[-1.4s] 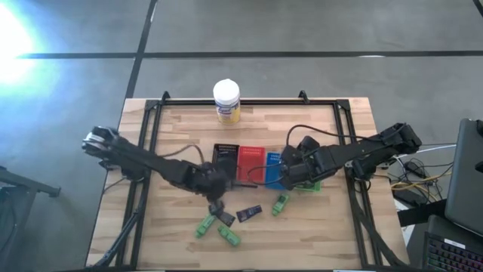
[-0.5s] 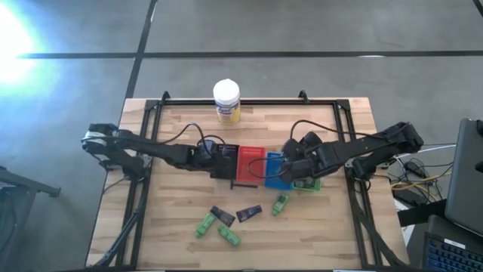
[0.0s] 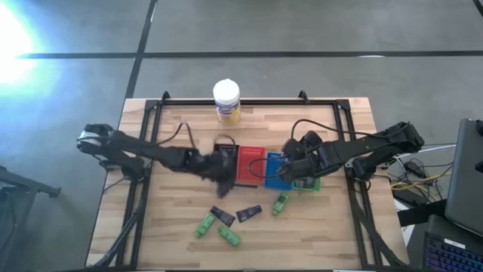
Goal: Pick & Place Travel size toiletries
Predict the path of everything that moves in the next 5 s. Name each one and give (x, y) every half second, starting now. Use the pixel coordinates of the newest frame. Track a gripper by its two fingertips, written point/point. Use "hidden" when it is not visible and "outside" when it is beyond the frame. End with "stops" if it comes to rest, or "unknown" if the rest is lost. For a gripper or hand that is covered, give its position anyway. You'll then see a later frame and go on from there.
dark blue razor: (243, 185) (243, 185) (243, 185) (243, 185) (243, 185) (243, 186) hidden hidden (224, 157) stops
robot's left gripper: (235, 179)/(237, 184) (236, 196)/(236, 203) (244, 181)/(244, 190) (244, 182)/(243, 192) (242, 180)/(241, 189) (242, 185)/(241, 191) (235, 192)/(235, 194) (223, 150)/(224, 151) (220, 154)/(223, 153) (224, 154)/(229, 156) (219, 202)/(218, 208)
robot's right gripper: (282, 159)/(294, 144) (283, 158)/(293, 145) (284, 158)/(293, 145) (284, 159)/(295, 145) (284, 157)/(296, 143) (285, 156)/(295, 144) (285, 154)/(295, 143) (284, 151)/(296, 138) (284, 149)/(297, 135) (285, 153)/(295, 139) (275, 174)/(280, 157)

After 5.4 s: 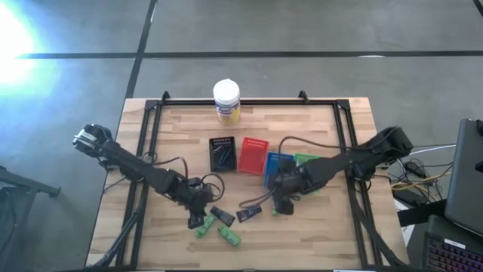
robot's left gripper: (208, 207)/(209, 216) (205, 209)/(206, 219) (208, 208)/(210, 218) (213, 200)/(215, 210) (214, 198)/(217, 208) stops
robot's right gripper: (273, 198)/(275, 179) (286, 219)/(276, 202) (286, 217)/(274, 205) (283, 217)/(273, 206) (284, 217)/(272, 205) (283, 216)/(272, 204) (282, 212)/(272, 202) (281, 212)/(275, 204) stops

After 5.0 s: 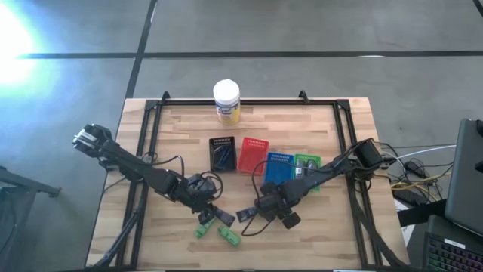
small green bottle: hidden hidden (278, 174) (270, 167) (274, 167) (280, 170) (279, 171) (275, 166) stops
robot's left gripper: (216, 199)/(220, 208) (216, 199)/(220, 208) (217, 199)/(220, 208) (217, 199)/(220, 208) (217, 199)/(220, 208) (217, 199)/(220, 208) (216, 199)/(220, 208) (217, 199)/(220, 208) (217, 199)/(220, 208) (217, 199)/(220, 208) (227, 201)/(230, 209)
robot's right gripper: (277, 213)/(273, 206) (278, 211)/(275, 204) (267, 183)/(270, 177) (259, 160)/(264, 157) (269, 163)/(275, 160) (273, 166)/(280, 165) (276, 168)/(283, 169) (276, 169)/(285, 171) (274, 171)/(286, 173) (266, 196)/(276, 193) (273, 217)/(281, 210)

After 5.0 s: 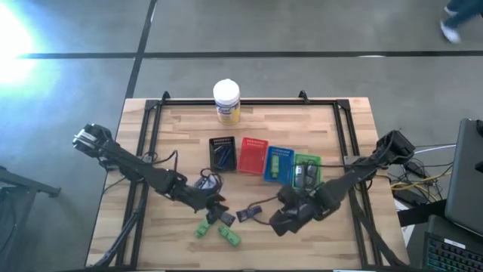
small green bottle: (205, 226) (205, 224) (206, 224) (208, 224) (213, 224) (218, 223) (221, 221) (223, 219) (223, 220) (222, 221) (227, 209)
robot's left gripper: (227, 201)/(230, 209) (204, 218)/(210, 225) (200, 221)/(206, 226) (204, 231)/(211, 238) (206, 228)/(214, 235) (210, 227)/(219, 234) (210, 221)/(225, 231) (210, 216)/(224, 224) (210, 217)/(218, 225) (214, 219)/(217, 225) (226, 203)/(228, 211)
robot's right gripper: (273, 217)/(281, 210) (282, 232)/(287, 220) (282, 229)/(286, 218) (282, 228)/(287, 217) (281, 229)/(288, 216) (281, 230)/(288, 215) (285, 227)/(290, 212) (287, 225)/(293, 210) (287, 225)/(293, 209) (271, 223)/(277, 212) (246, 211)/(251, 202)

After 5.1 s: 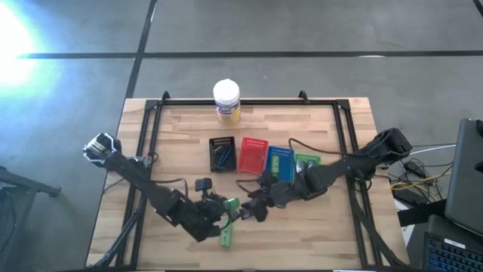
small green bottle: (229, 206) (239, 199) (242, 197) (244, 195) (250, 192) (264, 182) (277, 172) (288, 165) (280, 170) stops
robot's left gripper: (228, 200)/(229, 207) (237, 194)/(238, 201) (240, 193)/(241, 201) (241, 190)/(242, 198) (242, 188)/(243, 196) (241, 185)/(243, 197) (226, 186)/(230, 199) (216, 196)/(219, 209) (220, 216)/(223, 227) (226, 231)/(235, 237) (226, 242)/(237, 247)
robot's right gripper: (242, 206)/(249, 198) (239, 200)/(248, 193) (240, 197)/(248, 193) (242, 194)/(249, 191) (244, 194)/(248, 192) (248, 193)/(251, 192) (271, 175)/(275, 174) (288, 163)/(293, 162) (280, 170)/(293, 165) (286, 177)/(300, 165) (288, 178)/(301, 166)

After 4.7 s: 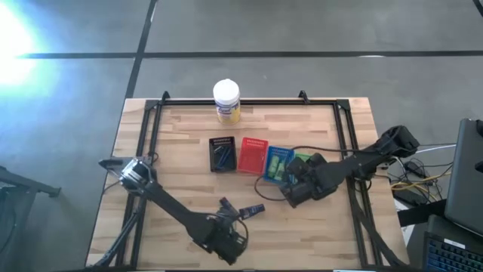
small green bottle: hidden hidden hidden hidden hidden hidden (235, 228) (243, 222) (250, 218) (252, 215) (254, 212)
robot's left gripper: (224, 232)/(235, 238) (226, 244)/(237, 248) (220, 241)/(232, 246) (220, 243)/(231, 248) (218, 239)/(232, 245) (221, 237)/(228, 244) (228, 232)/(232, 240) (236, 219)/(239, 228) (247, 213)/(249, 223) (252, 209)/(255, 219) (253, 206)/(255, 217)
robot's right gripper: (287, 177)/(301, 165) (288, 178)/(300, 165) (288, 177)/(300, 165) (289, 177)/(302, 164) (289, 179)/(301, 166) (276, 201)/(284, 189) (274, 206)/(282, 197) (261, 221)/(268, 212) (257, 218)/(266, 208) (257, 216)/(266, 208) (259, 213)/(264, 209)

